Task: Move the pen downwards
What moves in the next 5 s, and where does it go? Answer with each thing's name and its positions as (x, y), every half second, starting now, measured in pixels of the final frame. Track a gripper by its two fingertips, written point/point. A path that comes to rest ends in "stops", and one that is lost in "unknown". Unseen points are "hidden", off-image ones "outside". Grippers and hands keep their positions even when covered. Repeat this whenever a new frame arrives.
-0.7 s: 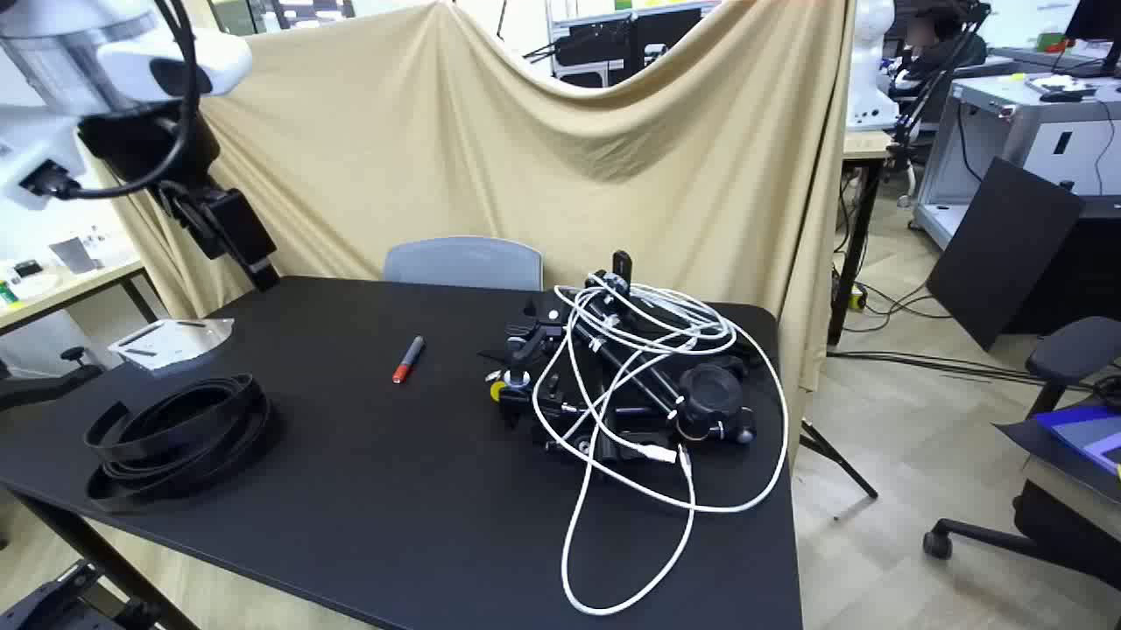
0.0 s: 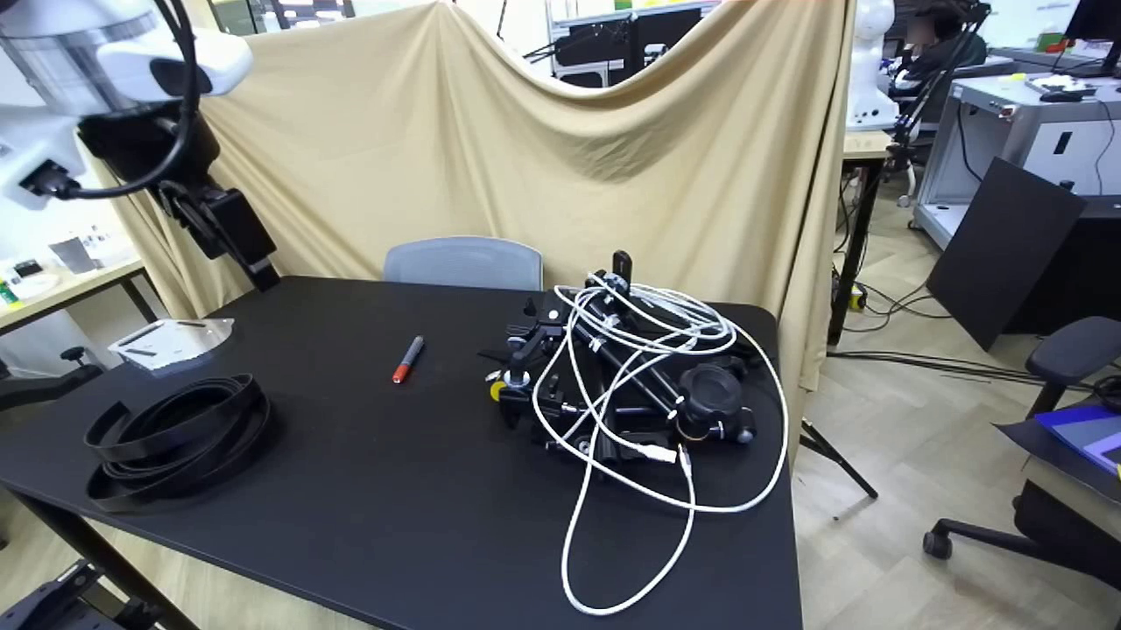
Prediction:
gripper: (269, 284)/(223, 254) (289, 286)/(242, 258) (353, 303)/(303, 289) (372, 303)/(321, 301) (376, 307)/(325, 304) (397, 331)/(347, 333) (416, 341)/(368, 344) (421, 345)/(376, 348) (424, 353)/(389, 355) (417, 357)/(405, 357) (418, 349)/(408, 349)

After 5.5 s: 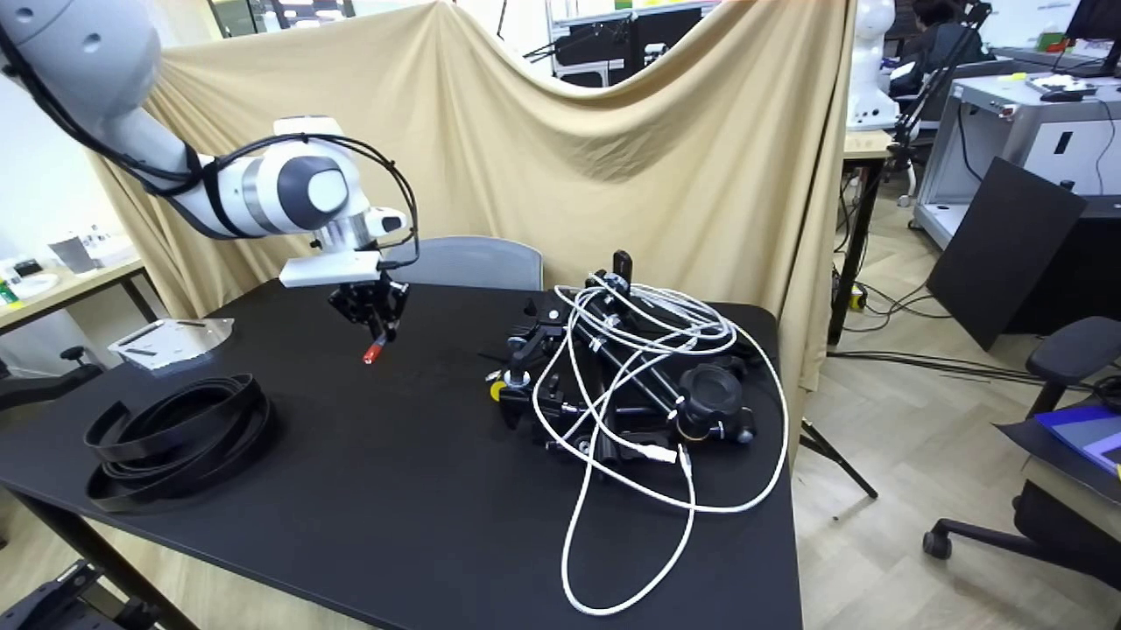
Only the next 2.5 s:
gray pen with red cap: (380, 341) (351, 368) (326, 403) (335, 424) stops
gripper: (393, 338)/(382, 339) (358, 359)/(346, 360) (340, 399)/(329, 399) (348, 419)/(337, 418) (361, 421)/(336, 419) (374, 399)/(328, 397)

